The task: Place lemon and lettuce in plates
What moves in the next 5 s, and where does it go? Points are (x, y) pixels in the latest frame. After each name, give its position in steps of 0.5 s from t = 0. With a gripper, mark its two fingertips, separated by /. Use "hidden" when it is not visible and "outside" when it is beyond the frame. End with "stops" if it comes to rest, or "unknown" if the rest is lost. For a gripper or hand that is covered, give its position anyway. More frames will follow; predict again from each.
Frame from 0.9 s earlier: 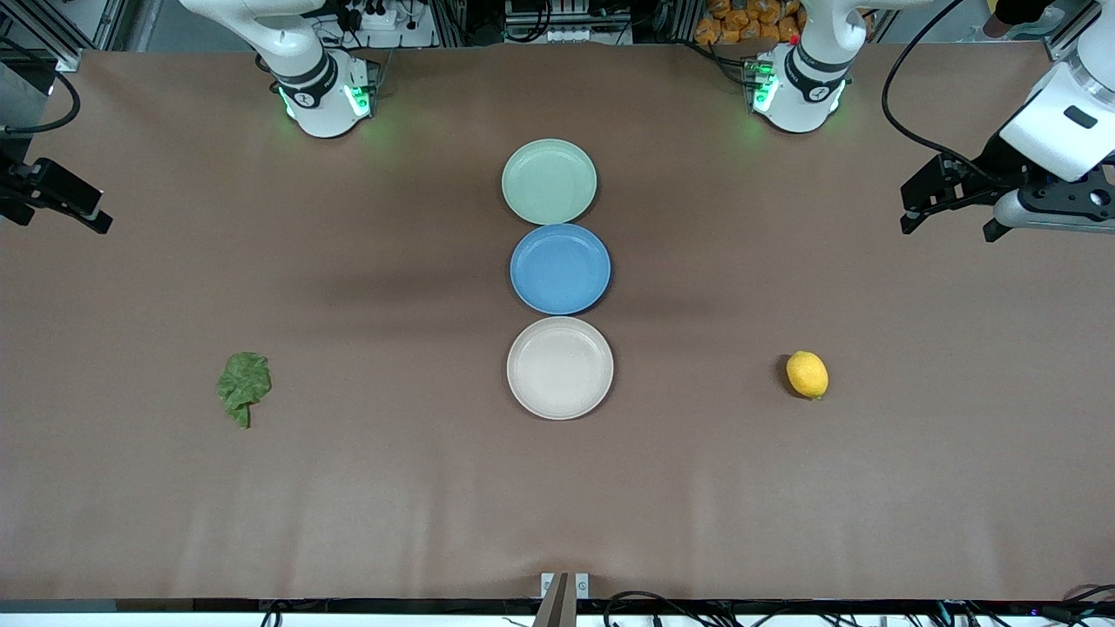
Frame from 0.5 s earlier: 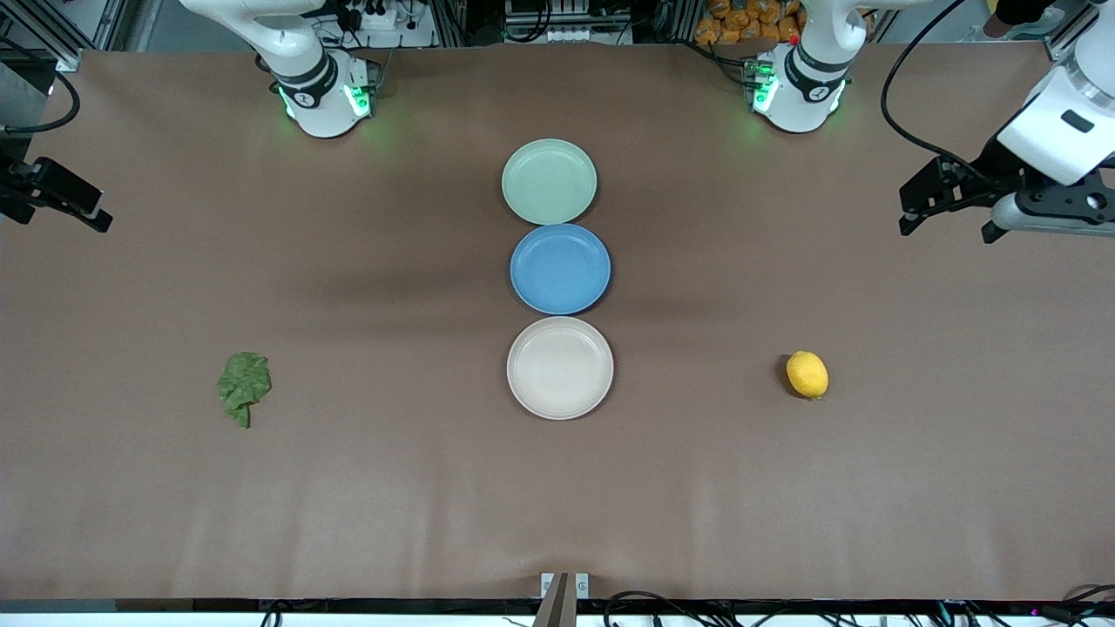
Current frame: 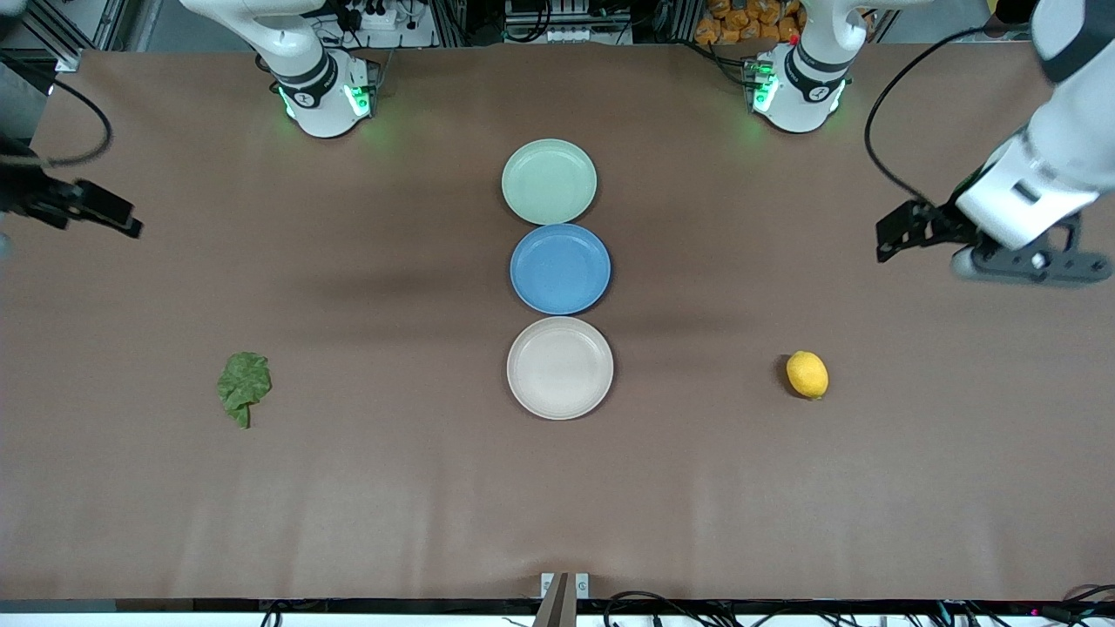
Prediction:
yellow lemon: (807, 374) (807, 374) (807, 374) (806, 375) (805, 379) (804, 384) (731, 378) (628, 365) (578, 362) (560, 369) (569, 360)
green lettuce leaf: (244, 385) (244, 385) (244, 385) (244, 385) (243, 385) (242, 385) (237, 384) (226, 380) (220, 353) (237, 322) (298, 294)
robot's left gripper: (880, 258)/(951, 263) (842, 311)/(904, 315) (817, 346)/(870, 345) (798, 372)/(845, 368) (788, 372)/(827, 368) (790, 378)/(822, 374) (721, 394)/(754, 385) (614, 367)/(646, 358) (547, 361)/(577, 352) (539, 365)/(581, 352) (590, 396)/(633, 378)
robot's right gripper: (72, 224)/(137, 232) (150, 297)/(205, 305) (194, 340)/(241, 349) (211, 367)/(256, 374) (211, 381)/(255, 387) (226, 390)/(254, 394) (241, 396)/(243, 396) (226, 388)/(228, 388) (215, 362)/(217, 362) (232, 325)/(233, 325) (295, 300)/(297, 300)

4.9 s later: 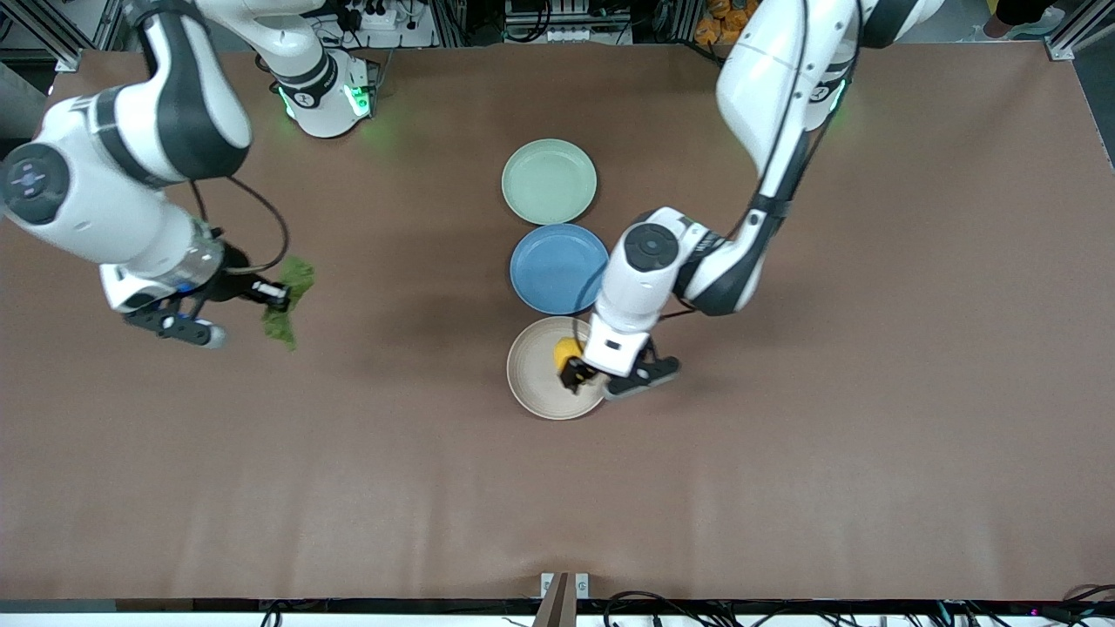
green lettuce leaf: (286, 298) (355, 275) (414, 251) (473, 233) (515, 211) (544, 188) stops
robot's left gripper: (572, 388)/(615, 371) (692, 414)/(740, 395) (786, 403)/(841, 392) (828, 332)/(884, 327) (866, 280)/(926, 273) (911, 283)/(981, 276) (895, 231)/(971, 229) (879, 223)/(954, 222) stops
robot's right gripper: (281, 304)/(283, 305) (353, 280)/(355, 280) (412, 256)/(414, 257) (466, 238)/(468, 238) (520, 216)/(522, 217) (543, 178)/(545, 178) (550, 170)/(552, 170) (541, 178)/(558, 181) (535, 157)/(581, 166) (490, 128)/(547, 139) (379, 171)/(444, 181)

